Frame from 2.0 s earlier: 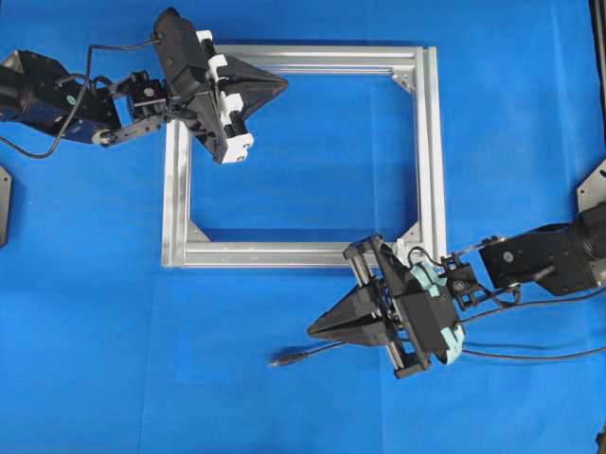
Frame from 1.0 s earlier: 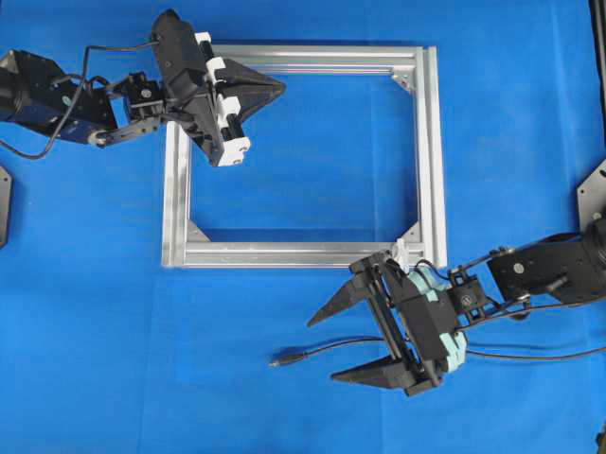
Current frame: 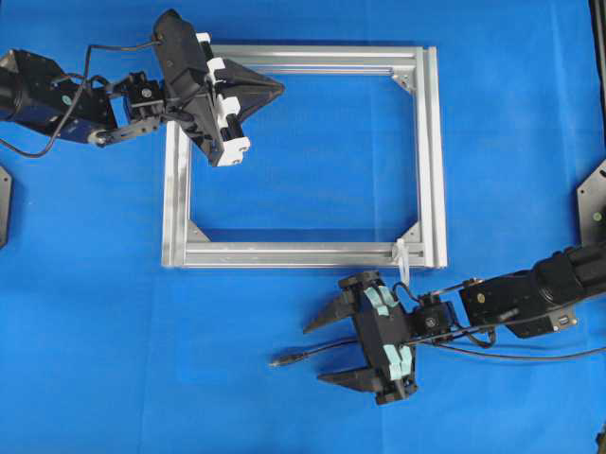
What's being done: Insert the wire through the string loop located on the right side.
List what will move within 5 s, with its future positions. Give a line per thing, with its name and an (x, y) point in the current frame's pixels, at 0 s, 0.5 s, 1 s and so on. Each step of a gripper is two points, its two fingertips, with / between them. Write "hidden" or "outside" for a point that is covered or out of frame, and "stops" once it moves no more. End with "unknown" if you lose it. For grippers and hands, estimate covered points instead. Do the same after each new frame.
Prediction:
black wire with plug: (436, 347) (435, 348) (434, 348) (434, 349) (434, 349) (434, 349) (434, 349) (457, 332) (495, 303) (512, 288) (511, 259)
robot's right gripper: (311, 383)/(300, 336) (306, 360)/(305, 358) (306, 362)/(305, 360) (308, 365)/(307, 364) (308, 365)/(307, 364) (308, 365)/(307, 364) (308, 365)/(307, 364) (353, 349)/(353, 347) (434, 315)/(434, 314) (464, 303)/(464, 302) (457, 265)/(457, 264)

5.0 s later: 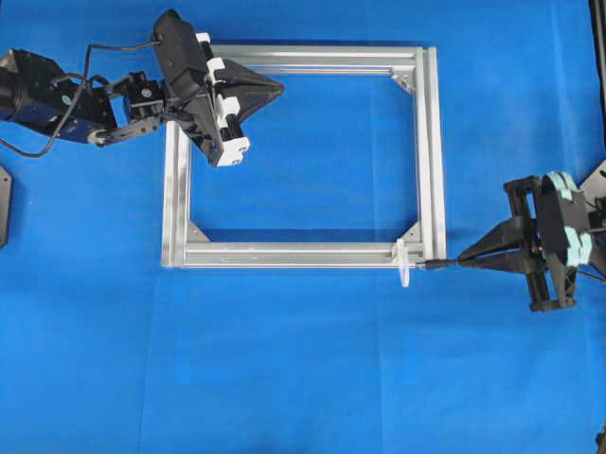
black wire with plug: (511, 259) (510, 258) (510, 258) (510, 258) (510, 258) (502, 261) (491, 264) stops
robot's left gripper: (269, 97)/(271, 101) (270, 98)/(271, 102) (270, 97)/(271, 101) (270, 97)/(271, 101) (270, 98)/(271, 102) (270, 98)/(271, 101) (271, 103)/(272, 107) (273, 120)/(274, 124) (275, 241)/(274, 245) (285, 252)/(285, 257) (357, 267)/(357, 271)
robot's right gripper: (458, 266)/(457, 265) (457, 262)/(456, 260) (456, 262)/(456, 260) (456, 261)/(456, 260) (456, 261)/(455, 260) (440, 263)/(440, 261) (411, 262)/(411, 261) stops

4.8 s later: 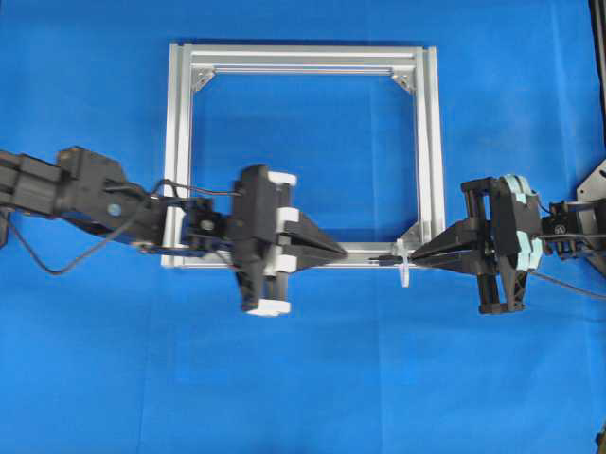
black wire with plug: (489, 264) (489, 264) (489, 264) (489, 264) (489, 264) (489, 264) (489, 264) (489, 264) (489, 264) (489, 267) (464, 268)
robot's left gripper: (327, 261)/(327, 265) (378, 272)/(377, 276) (379, 246)/(374, 302) (370, 248)/(365, 308) (369, 248)/(365, 307) (371, 248)/(366, 307) (371, 248)/(366, 307) (375, 252)/(372, 303) (377, 268)/(376, 278) (376, 269)/(376, 278) (339, 262)/(338, 272)
robot's right gripper: (411, 262)/(411, 261) (410, 262)/(410, 261) (410, 262)/(410, 261) (410, 262)/(410, 260) (410, 262)/(410, 260) (410, 262)/(410, 260) (410, 262)/(410, 261) (410, 262)/(410, 261) (410, 263)/(410, 261) (412, 293)/(407, 233) (411, 295)/(405, 232)

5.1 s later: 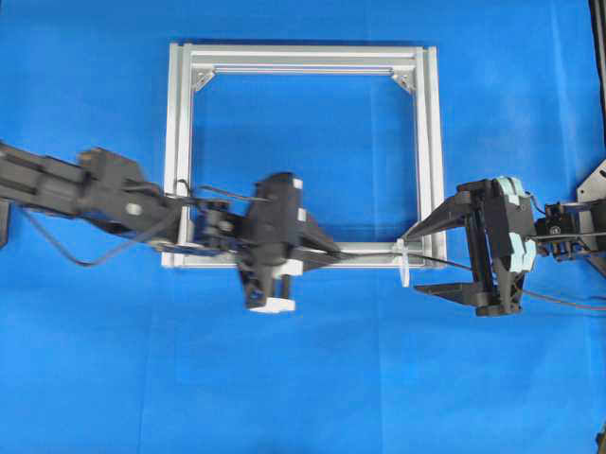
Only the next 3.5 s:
black wire with plug: (460, 268) (402, 274) (369, 271) (383, 263) (391, 259) stops
robot's left gripper: (327, 259)/(326, 268) (208, 243)/(207, 252) (132, 241)/(130, 250) (133, 230)/(125, 264) (135, 221)/(123, 274) (134, 216)/(119, 273) (130, 212)/(115, 270) (130, 211)/(116, 268)
robot's right gripper: (410, 296)/(404, 233) (405, 298)/(400, 235) (400, 300)/(395, 237) (400, 301)/(394, 237) (402, 301)/(396, 237) (411, 291)/(403, 221) stops

